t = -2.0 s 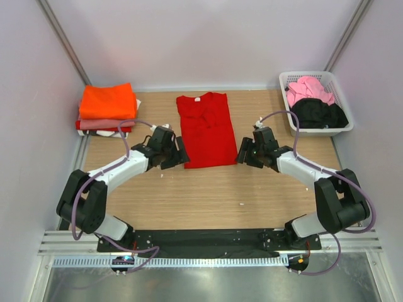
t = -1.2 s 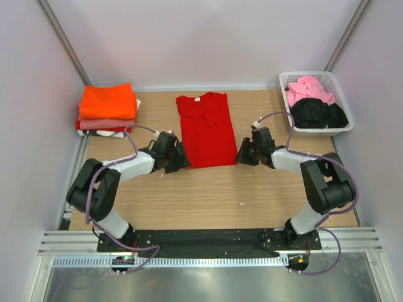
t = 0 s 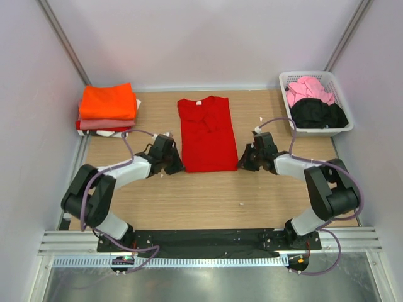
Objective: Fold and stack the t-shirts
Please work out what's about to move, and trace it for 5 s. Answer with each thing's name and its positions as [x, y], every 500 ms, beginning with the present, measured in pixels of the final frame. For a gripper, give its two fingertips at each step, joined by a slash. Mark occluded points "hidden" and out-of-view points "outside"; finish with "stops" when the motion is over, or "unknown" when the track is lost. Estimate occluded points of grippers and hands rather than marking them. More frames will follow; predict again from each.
red t-shirt: [207, 135] [207, 150] [206, 151] [206, 147] [204, 142] [204, 142] [205, 141] [205, 139] [194, 132] [163, 119] [138, 102]
robot's left gripper: [185, 169]/[185, 168] [180, 176]/[180, 176] [179, 164]/[179, 164] [175, 137]/[176, 136] [161, 138]/[177, 127] [165, 144]/[178, 135] [174, 145]/[183, 138] [187, 135]/[187, 135] [175, 118]/[175, 118] [157, 96]/[157, 95] [132, 86]/[132, 85]
robot's right gripper: [237, 166]/[238, 166] [244, 176]/[244, 176] [242, 159]/[243, 159] [232, 126]/[232, 126] [224, 120]/[241, 126] [229, 135]/[246, 142] [236, 141]/[252, 147] [237, 160]/[253, 165] [236, 161]/[252, 165] [235, 166]/[251, 170] [235, 167]/[250, 171]

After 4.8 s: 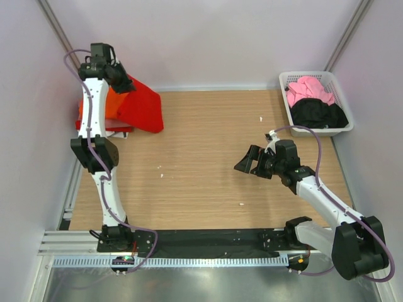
red t-shirt: [139, 106] [132, 95] [118, 88] [119, 93] [118, 98] [116, 101] [113, 103] stops
robot's left gripper: [136, 89]/[136, 89] [123, 79]/[123, 79] [107, 70]/[107, 69] [107, 77]/[107, 77] [102, 78]/[103, 77] [93, 81]/[96, 80] [80, 95]/[91, 89] [69, 103]/[88, 94] [58, 99]/[79, 87] [135, 94]/[160, 92] [148, 111]/[175, 118]

